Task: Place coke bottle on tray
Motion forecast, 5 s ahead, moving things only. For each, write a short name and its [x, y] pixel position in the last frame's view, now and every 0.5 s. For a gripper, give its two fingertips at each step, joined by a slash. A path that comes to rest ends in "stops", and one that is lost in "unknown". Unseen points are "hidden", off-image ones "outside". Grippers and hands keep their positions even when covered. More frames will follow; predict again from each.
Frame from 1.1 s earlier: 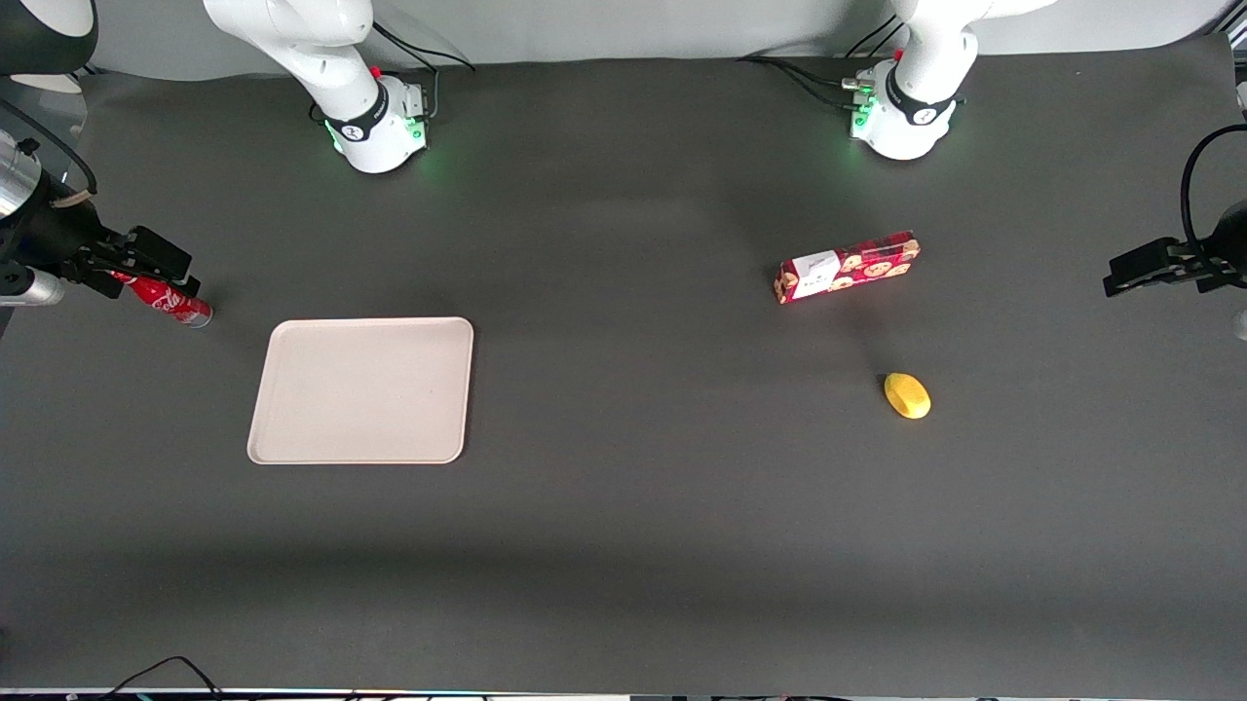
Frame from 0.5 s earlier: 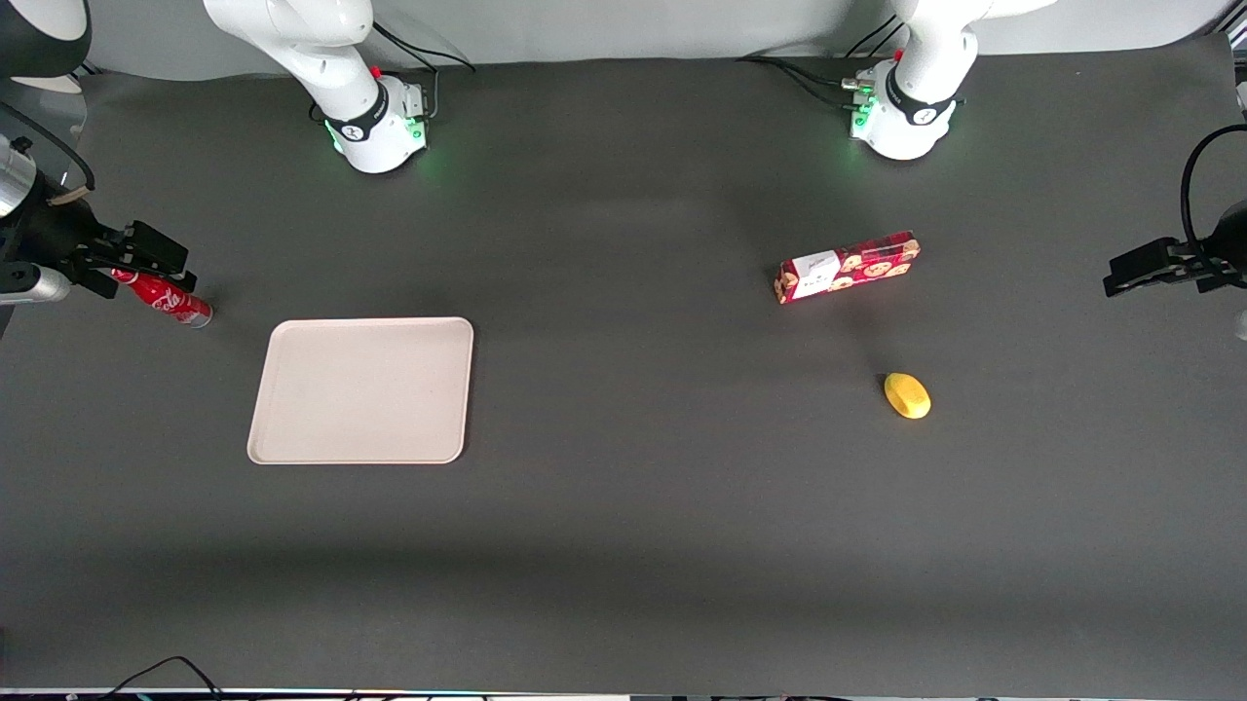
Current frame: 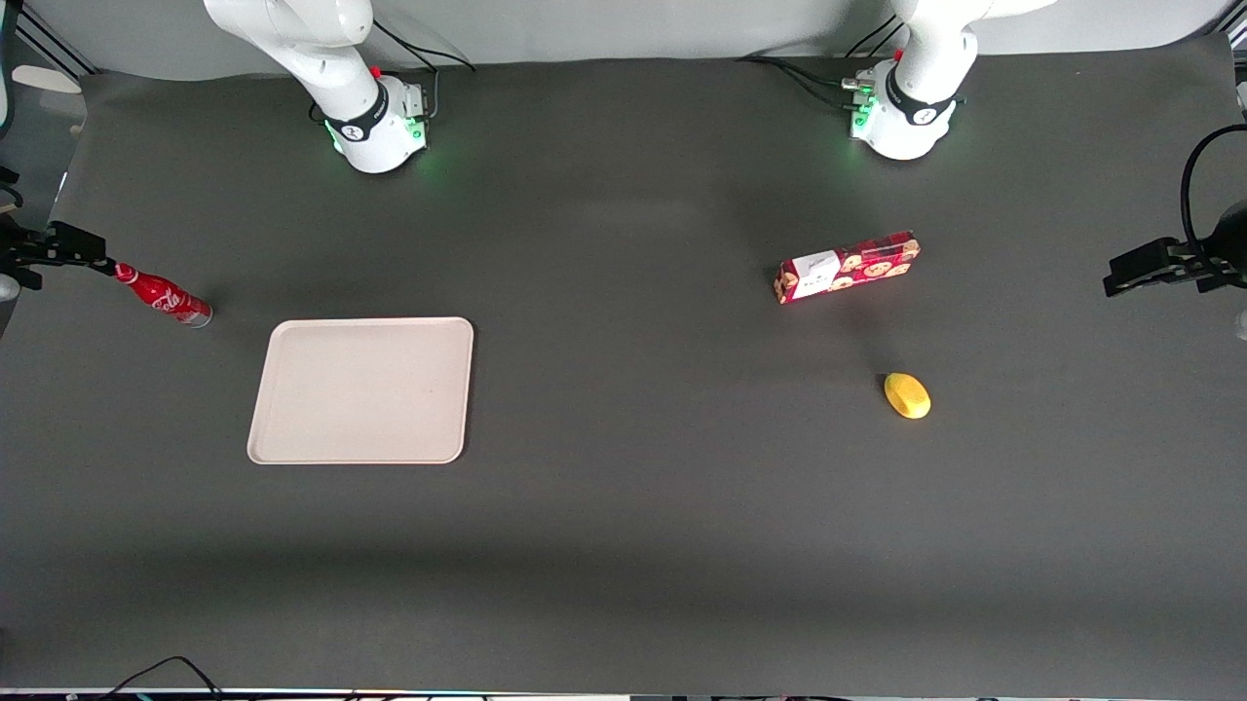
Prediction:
red coke bottle: [168, 298] [168, 298] [168, 298] [168, 298] [168, 298] [165, 299] [144, 299] [115, 298] [145, 330] [189, 371] [234, 411]
gripper: [48, 284]/[116, 271] [65, 278]/[121, 262] [89, 278]/[143, 263] [98, 282]/[148, 269] [108, 282]/[148, 272] [118, 282]/[147, 274] [125, 281]/[142, 277] [81, 279]/[101, 273] outside/[6, 244] [57, 304]/[84, 295] [189, 395]/[210, 388]

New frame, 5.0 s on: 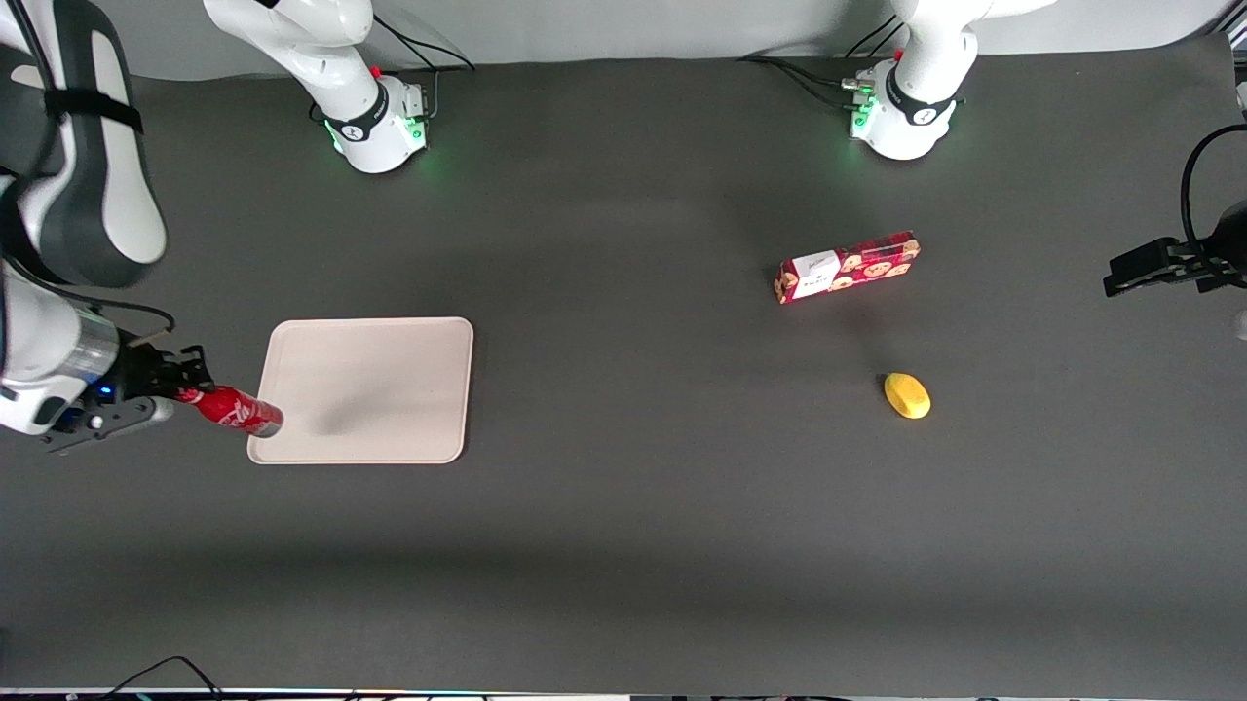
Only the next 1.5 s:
red coke bottle: [234, 411] [265, 409] [275, 409] [275, 409]
gripper: [189, 395]/[210, 388] [227, 398]/[246, 392] [234, 402]/[254, 396] [176, 410]/[236, 400]

